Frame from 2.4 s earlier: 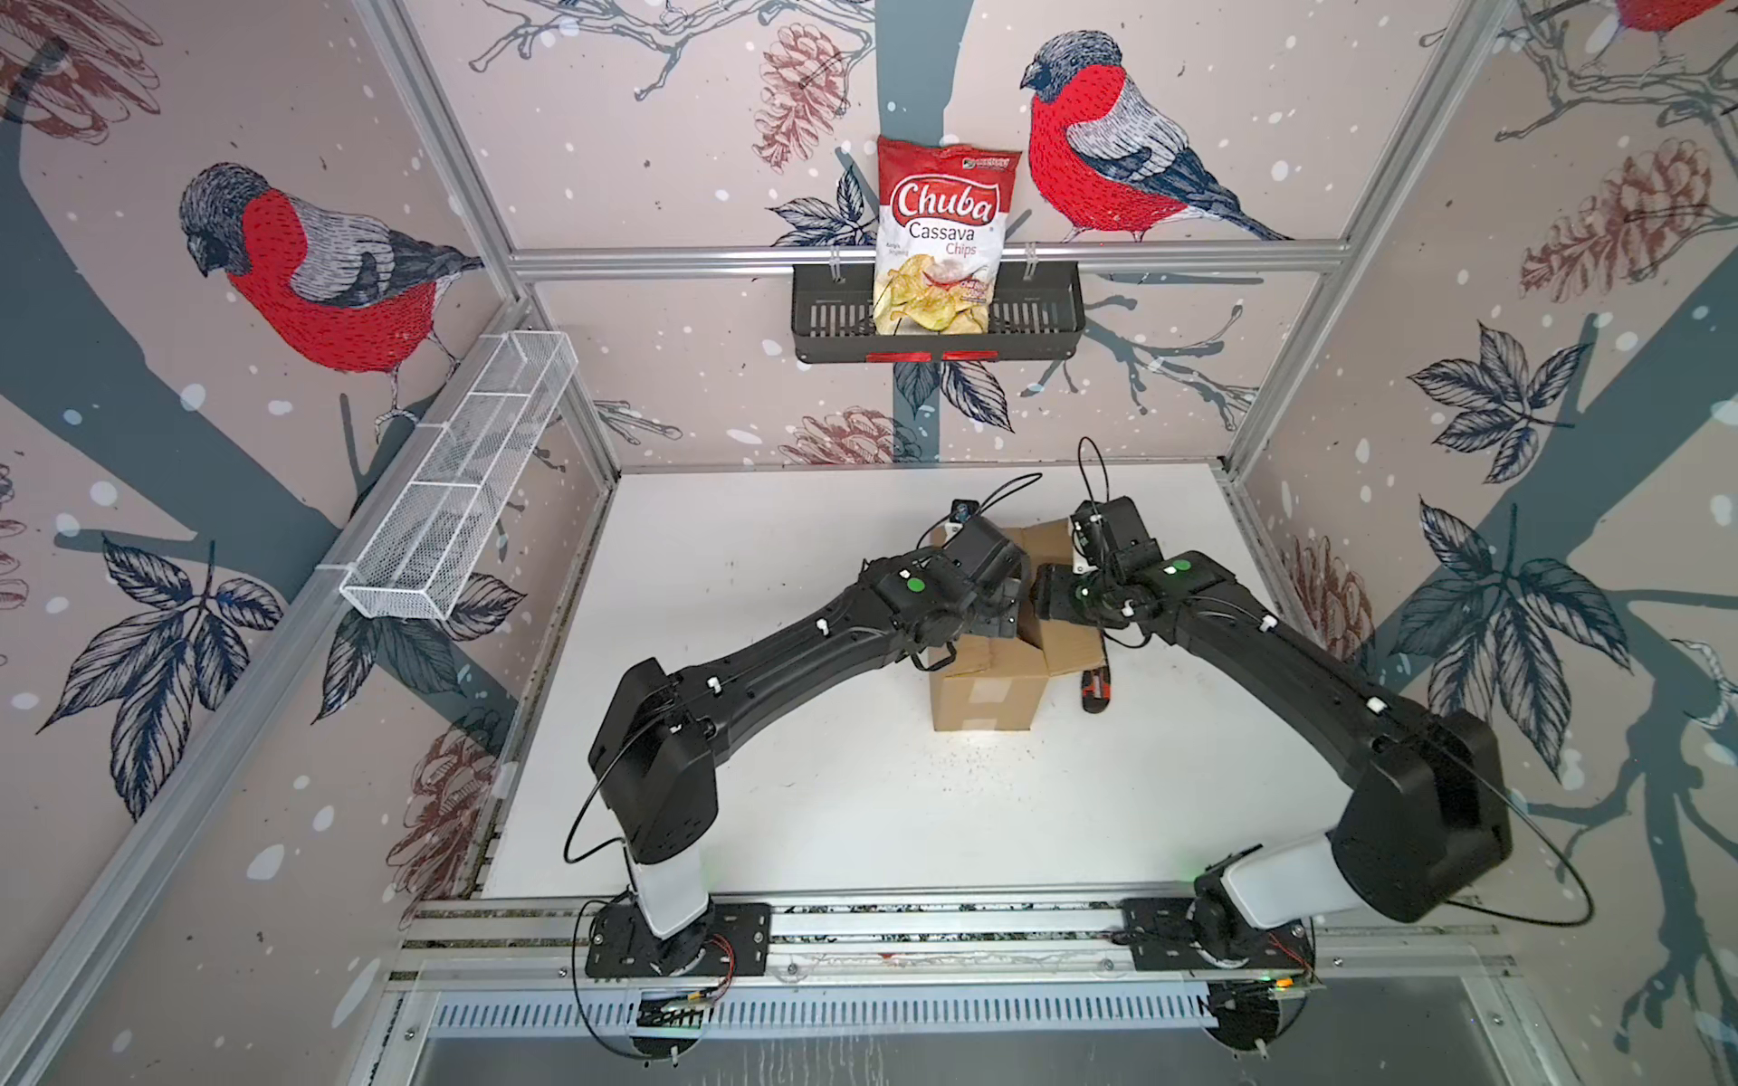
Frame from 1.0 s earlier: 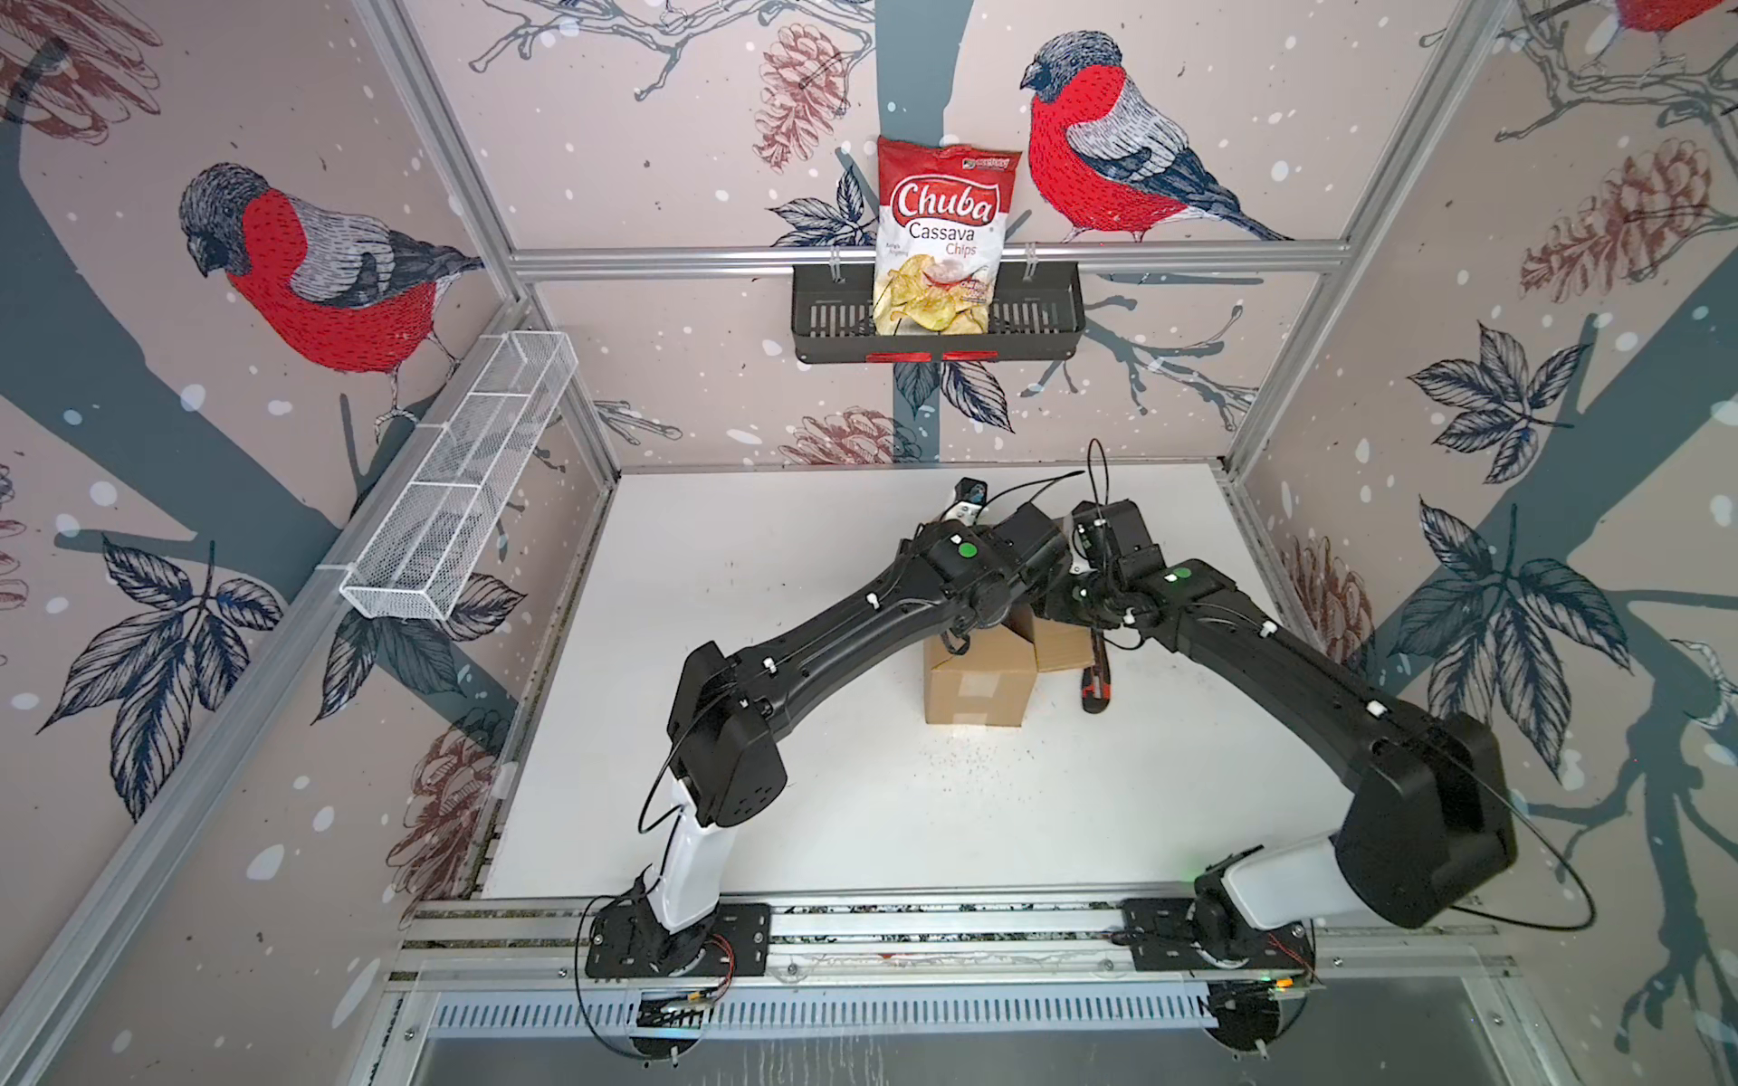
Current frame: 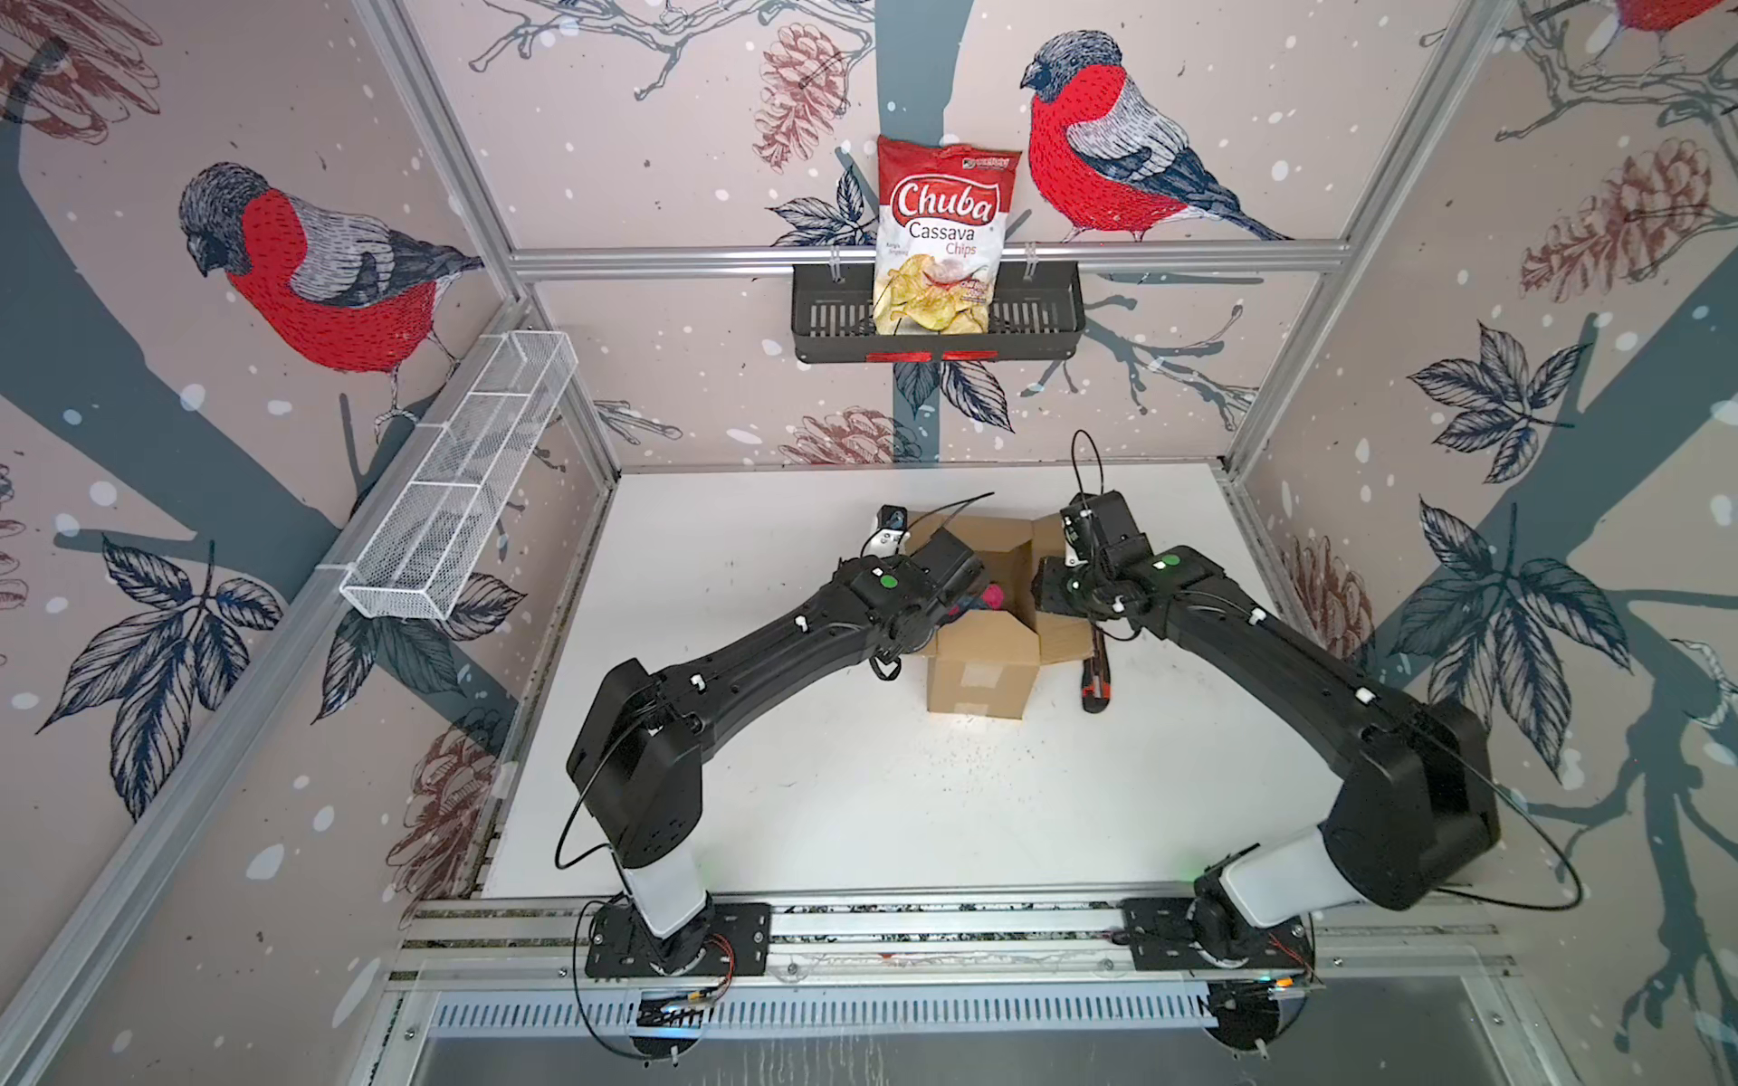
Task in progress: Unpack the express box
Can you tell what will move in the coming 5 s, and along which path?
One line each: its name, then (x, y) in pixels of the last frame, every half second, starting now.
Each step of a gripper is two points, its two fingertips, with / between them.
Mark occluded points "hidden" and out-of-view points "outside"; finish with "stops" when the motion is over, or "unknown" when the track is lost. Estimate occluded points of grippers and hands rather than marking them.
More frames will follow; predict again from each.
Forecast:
pink, blue and white plush toy: (983, 622) (978, 619) (973, 621) (969, 624) (967, 624) (967, 624) (967, 624) (967, 624) (967, 625) (963, 628) (961, 660)
robot's left gripper: (847, 593)/(891, 598) (869, 621)/(907, 623) (878, 633)/(916, 629) (835, 585)/(872, 577) (845, 516)/(849, 515) (890, 497)/(894, 497) (874, 484)/(894, 485) (850, 505)/(885, 500) (893, 552)/(920, 549) (908, 582)/(912, 581) (900, 638)/(904, 636)
robot's right gripper: (1033, 589)/(1061, 593) (1026, 585)/(1054, 588) (1014, 583)/(1046, 583) (1038, 559)/(1084, 558) (1079, 640)/(1085, 641) (1049, 675)/(1082, 682) (1063, 635)/(1092, 650) (1057, 620)/(1086, 634) (1054, 605)/(1078, 616) (1057, 584)/(1064, 587) (1018, 549)/(1049, 557)

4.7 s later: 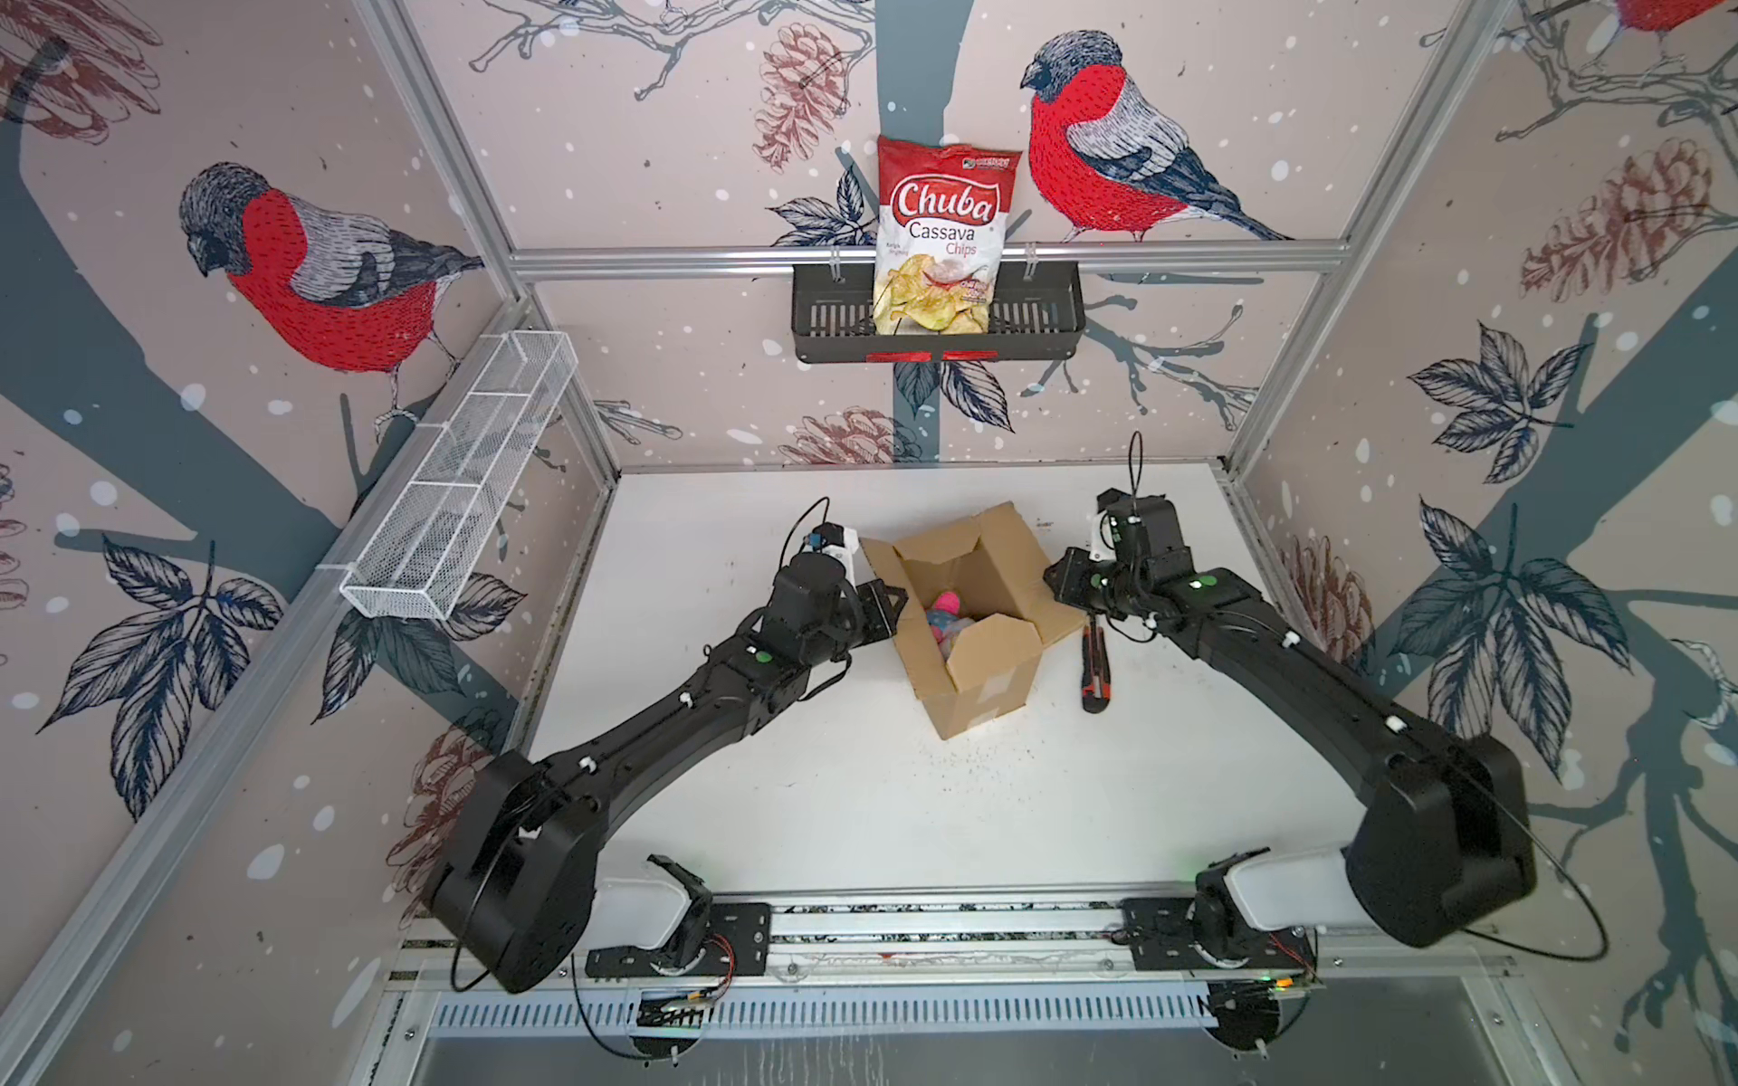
brown cardboard box: (972, 619) (969, 647) (951, 650) (928, 640) (921, 634) stops
pink, blue and white plush toy: (959, 635) (961, 669) (954, 671) (933, 662) (927, 655) stops
robot's left gripper: (905, 598)/(909, 597) (890, 653)/(894, 651) (911, 683)/(913, 681) (871, 700)/(899, 674) (847, 701)/(882, 675) (766, 569)/(838, 548) (841, 591)/(907, 609) (844, 600)/(908, 627) (809, 584)/(872, 610) (773, 574)/(837, 594) (755, 594)/(807, 605)
robot's right gripper: (1046, 575)/(1052, 578) (1024, 533)/(1060, 542) (1075, 589)/(1097, 594) (1064, 647)/(1079, 652) (1005, 598)/(1021, 601) (1002, 580)/(1044, 587) (1007, 599)/(1060, 608) (988, 607)/(1042, 616) stops

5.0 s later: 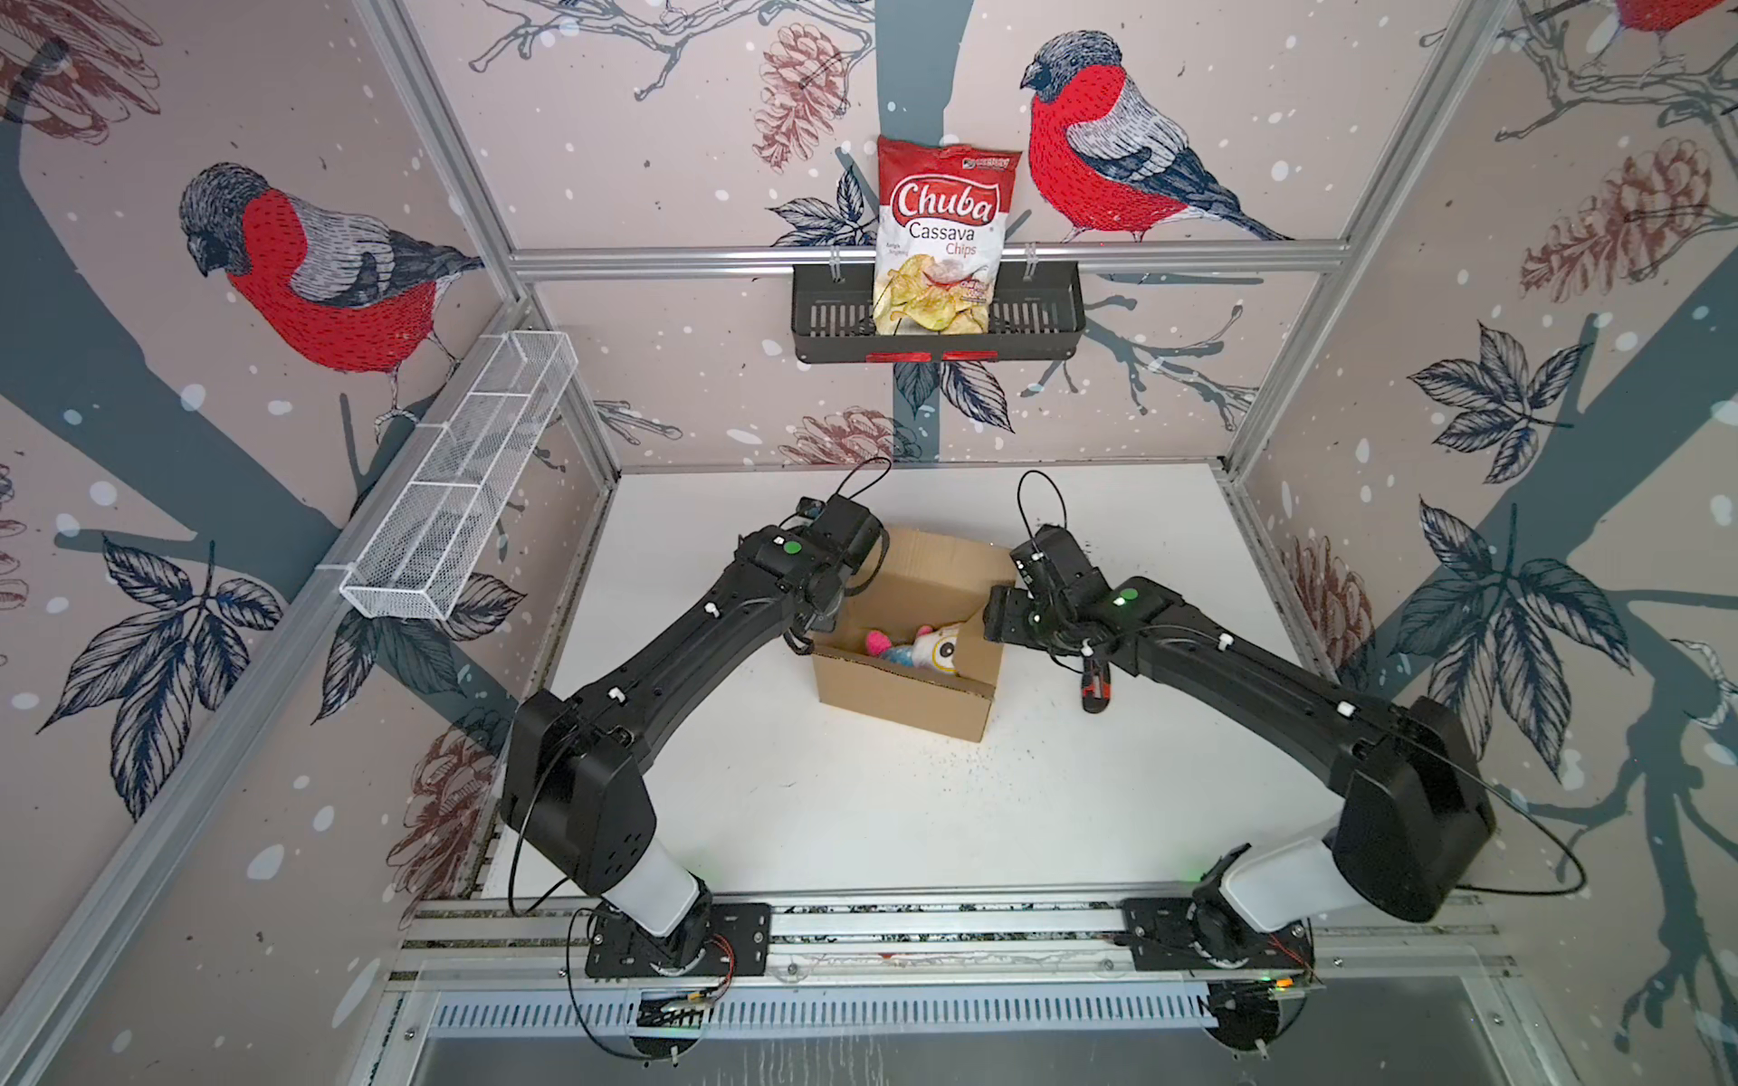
brown cardboard box: (912, 633) (947, 635) (944, 635) (944, 635) (945, 635) (950, 635) (935, 597) (934, 595) (934, 595) (933, 602) (938, 609)
pink, blue and white plush toy: (918, 652) (953, 657) (953, 657) (953, 657) (953, 657) (956, 657) (938, 624) (937, 623) (937, 624) stops
robot's left gripper: (754, 592)/(807, 604) (799, 609)/(841, 612) (807, 575)/(851, 573) (865, 576)/(903, 582) (847, 608)/(894, 615) (860, 627)/(874, 628) (841, 602)/(851, 602) (834, 600)/(843, 600) (832, 600)/(841, 599) (833, 608)/(841, 608) (841, 610)/(849, 610)
robot's right gripper: (987, 615)/(1039, 625) (991, 622)/(1043, 631) (1000, 603)/(1058, 611) (1024, 610)/(1084, 620) (1027, 620)/(1085, 632) (1026, 619)/(1083, 631) (995, 597)/(1058, 603) (957, 602)/(1026, 599) (961, 607)/(1029, 602) (977, 597)/(1046, 594) (1008, 587)/(1073, 593)

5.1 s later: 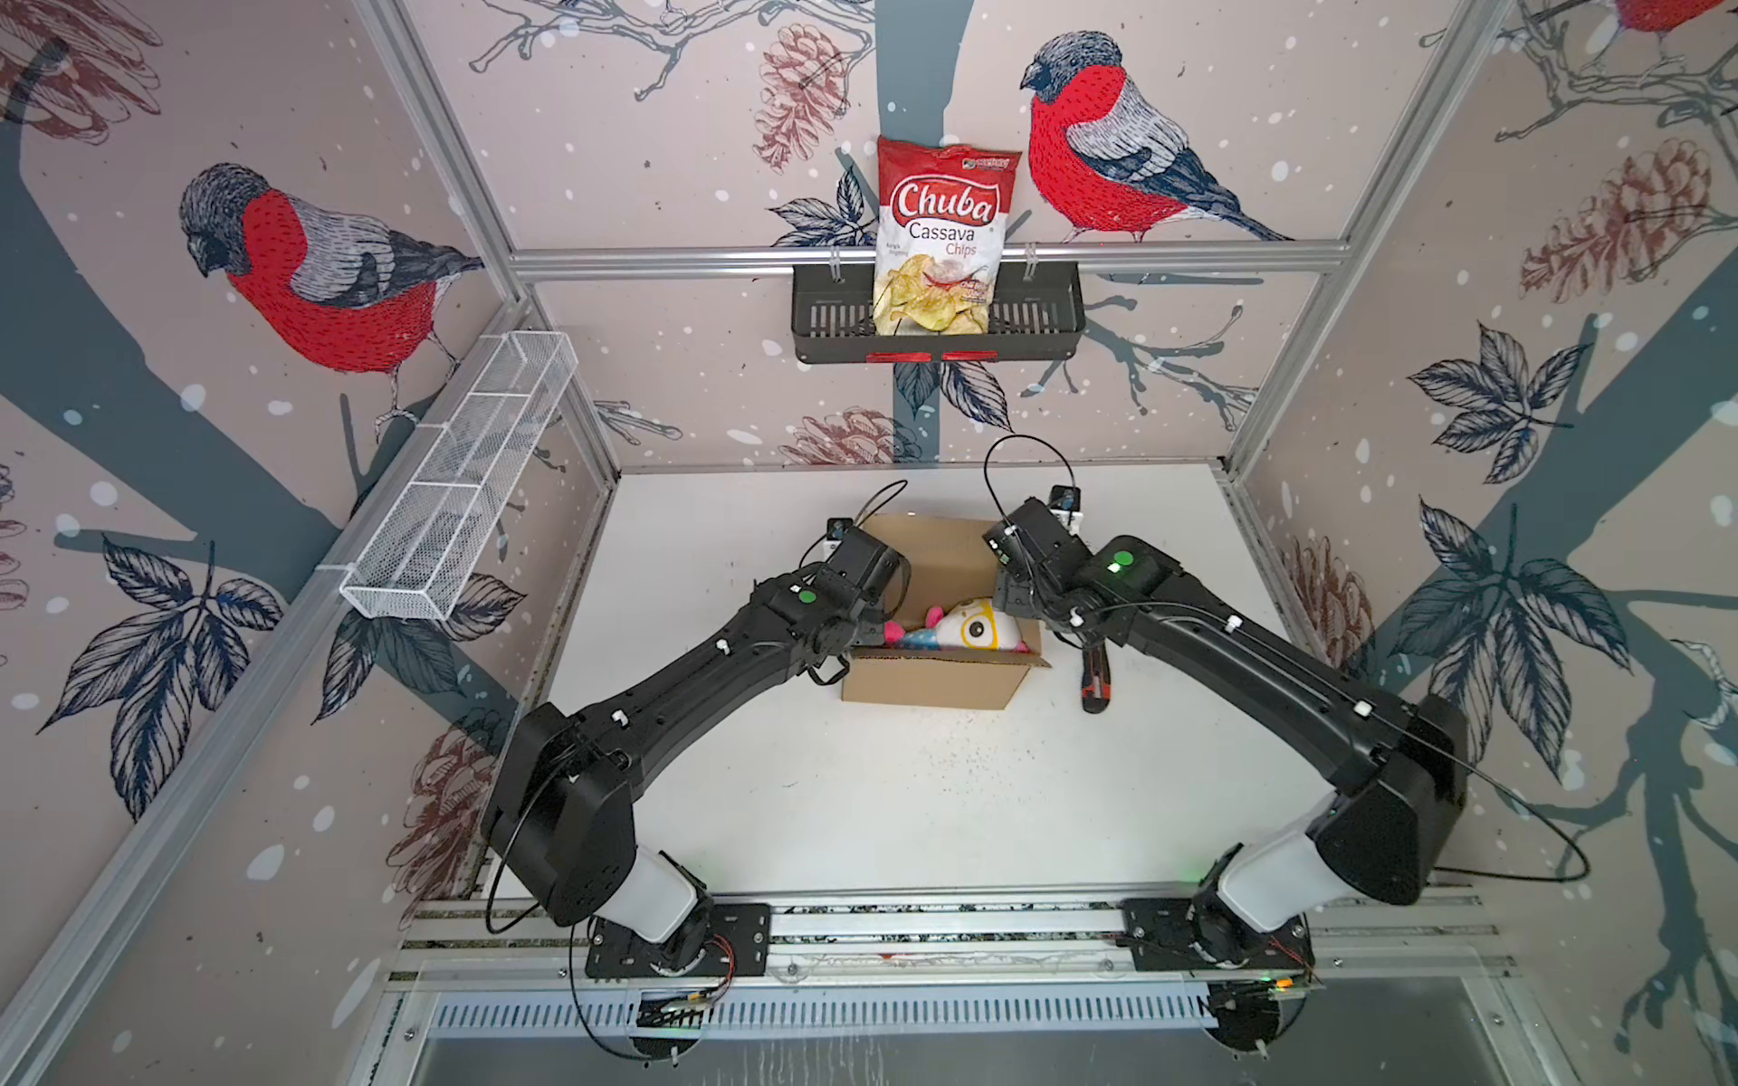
robot's right gripper: (1015, 583)/(1078, 591) (1065, 601)/(1126, 610) (1062, 630)/(1122, 634) (1026, 590)/(1076, 590) (968, 585)/(1012, 580) (984, 600)/(1020, 596) (997, 608)/(1036, 606) (997, 619)/(1030, 617) (1004, 620)/(1014, 620) (1004, 623)/(1030, 624) (1025, 601)/(1072, 606)

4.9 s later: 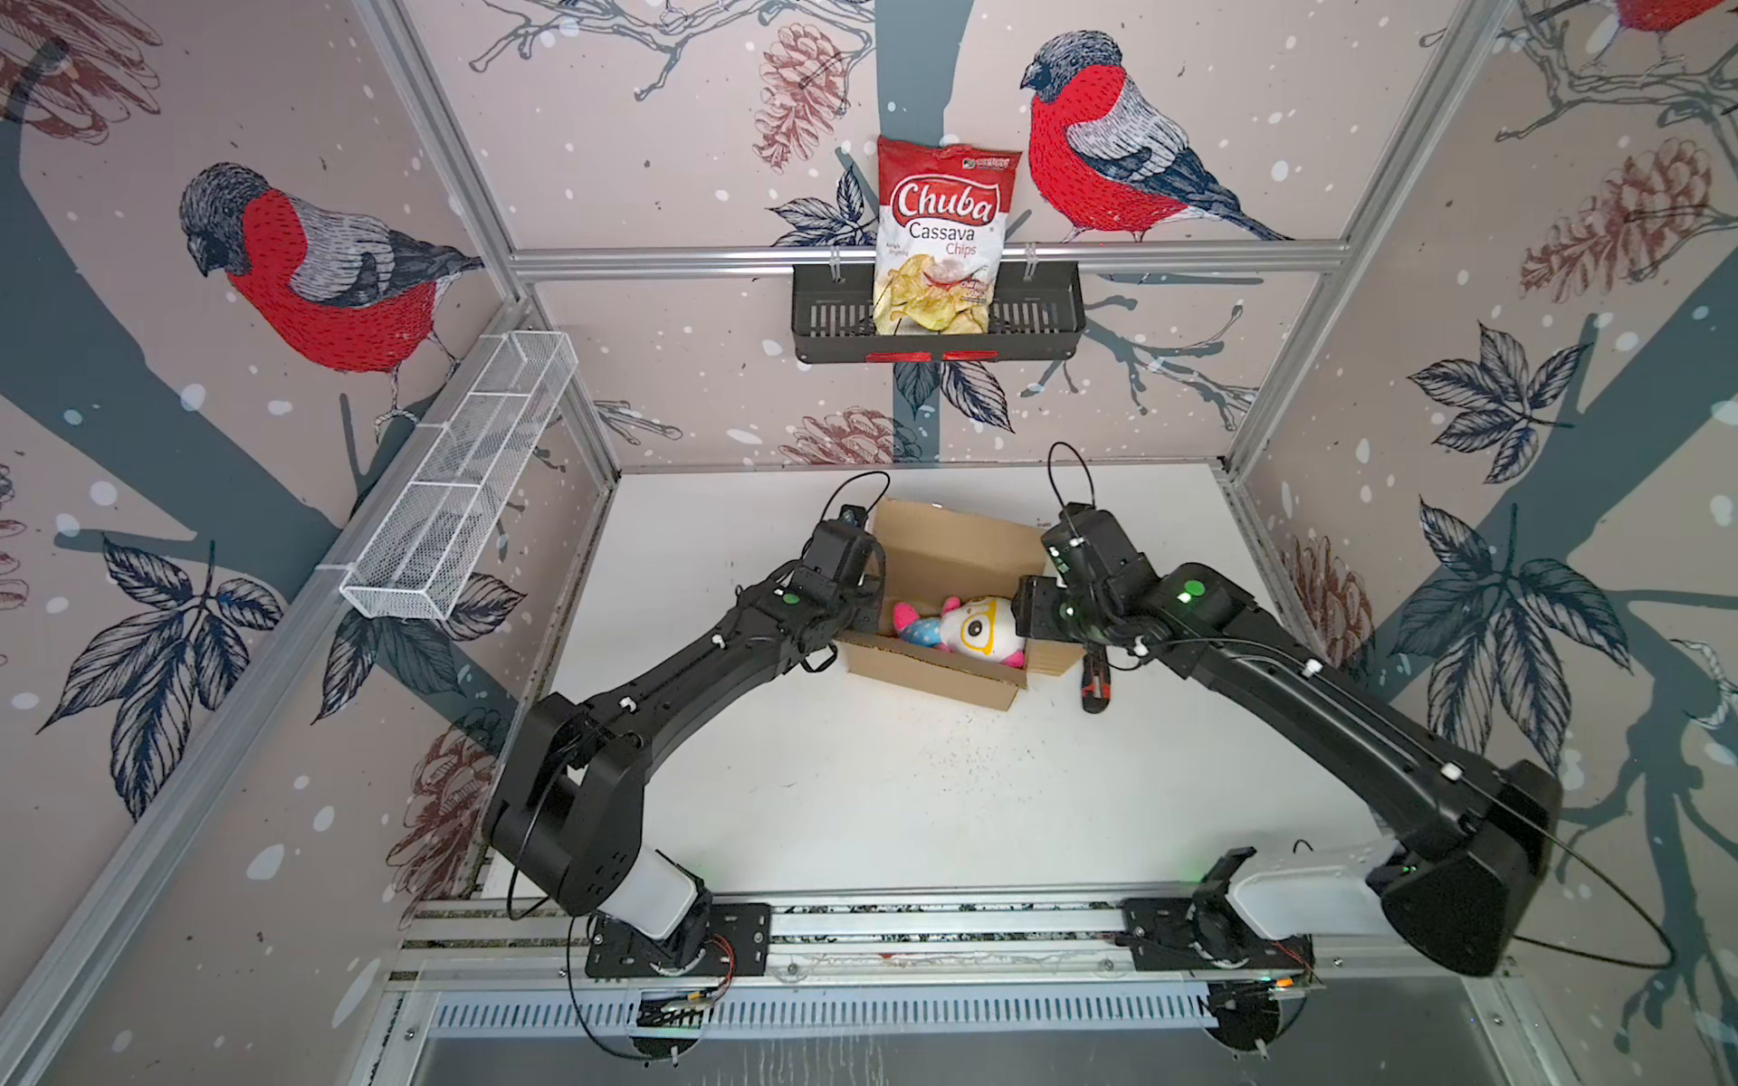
brown cardboard box: (951, 603) (980, 616) (991, 641) (989, 641) (988, 641) (988, 641) (988, 645) (988, 646) (983, 645) stops
pink, blue and white plush toy: (964, 630) (991, 654) (999, 671) (999, 671) (999, 671) (999, 671) (997, 673) (997, 675) (986, 660) (972, 639) (973, 613)
robot's left gripper: (858, 589)/(862, 589) (904, 569)/(907, 571) (908, 573)/(926, 587) (864, 477)/(905, 493) (838, 589)/(884, 592) (850, 636)/(900, 635) (855, 636)/(904, 635) stops
robot's right gripper: (1014, 604)/(1061, 609) (1053, 591)/(1103, 596) (1054, 586)/(1103, 587) (1037, 577)/(1083, 572) (998, 618)/(1041, 604) (974, 666)/(1021, 643) (968, 701)/(1013, 678) (972, 710)/(1005, 692) (980, 681)/(988, 677) (978, 652)/(984, 649) (985, 626)/(990, 623)

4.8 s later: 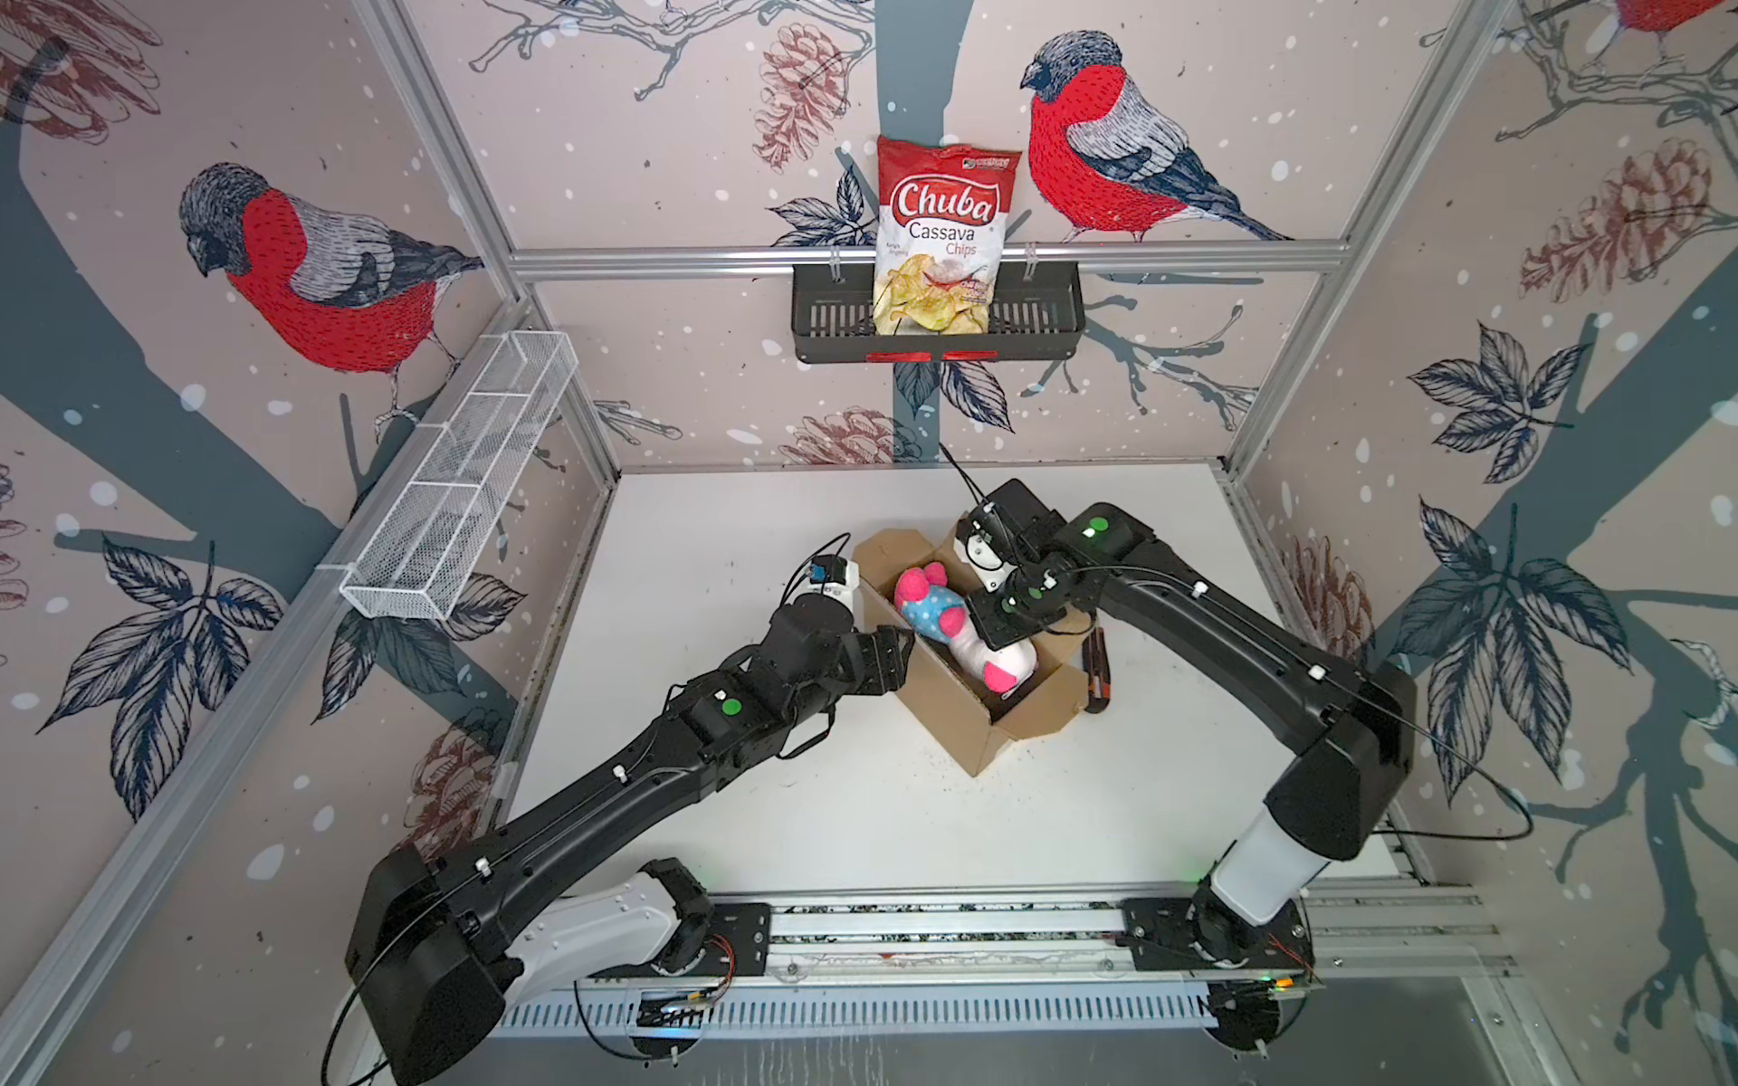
pink, blue and white plush toy: (964, 627) (986, 592) (1057, 557) (1156, 534) (1176, 556) (1168, 572) (1166, 579) (1164, 584) (1164, 586) (1168, 586) (1151, 592)
robot's left gripper: (866, 637)/(913, 636) (868, 632)/(915, 632) (866, 615)/(915, 614) (852, 603)/(900, 599) (832, 607)/(880, 601) (822, 609)/(870, 601) (816, 613)/(865, 605) (810, 618)/(859, 608) (802, 637)/(851, 624) (770, 653)/(832, 634) (706, 661)/(768, 630)
robot's right gripper: (981, 633)/(986, 631) (997, 611)/(1001, 609) (1077, 550)/(1082, 549) (1173, 549)/(1177, 550) (1183, 575)/(1187, 575) (1175, 586)/(1179, 586) (1169, 596)/(1175, 597) (1157, 595)/(1174, 599) (1138, 593)/(1178, 602) (1125, 584)/(1189, 599) (1136, 571)/(1204, 588)

